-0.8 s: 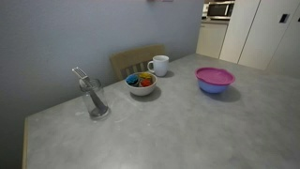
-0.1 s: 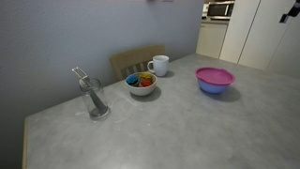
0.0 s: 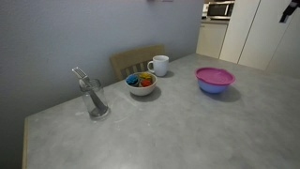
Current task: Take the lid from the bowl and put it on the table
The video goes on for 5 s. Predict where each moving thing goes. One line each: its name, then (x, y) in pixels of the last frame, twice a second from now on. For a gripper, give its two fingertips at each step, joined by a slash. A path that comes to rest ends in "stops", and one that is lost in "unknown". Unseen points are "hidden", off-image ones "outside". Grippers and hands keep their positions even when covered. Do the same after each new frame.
gripper: outside/(288, 13) (273, 16)/(268, 22) (258, 25)/(255, 31) (253, 36)/(248, 39) (237, 52)/(230, 55) (230, 59)/(222, 62) (227, 65)/(220, 68) (222, 67)/(216, 70) (217, 71)/(215, 72) (216, 70)/(215, 71) (216, 69)/(215, 69)

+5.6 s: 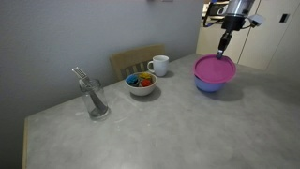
pink plastic lid: (215, 69) (216, 64) (205, 63) (195, 76) (188, 86) (185, 93) (183, 100) (182, 108) (181, 113) stops
gripper: (219, 58)/(219, 58) (216, 53)/(217, 53) (204, 50)/(204, 50) (192, 59)/(192, 60) (185, 70)/(185, 71) (182, 78)/(182, 79) (175, 82)/(176, 83) (172, 84)/(175, 88) (175, 65)/(179, 73) (186, 35)/(187, 42) (198, 25)/(199, 32)

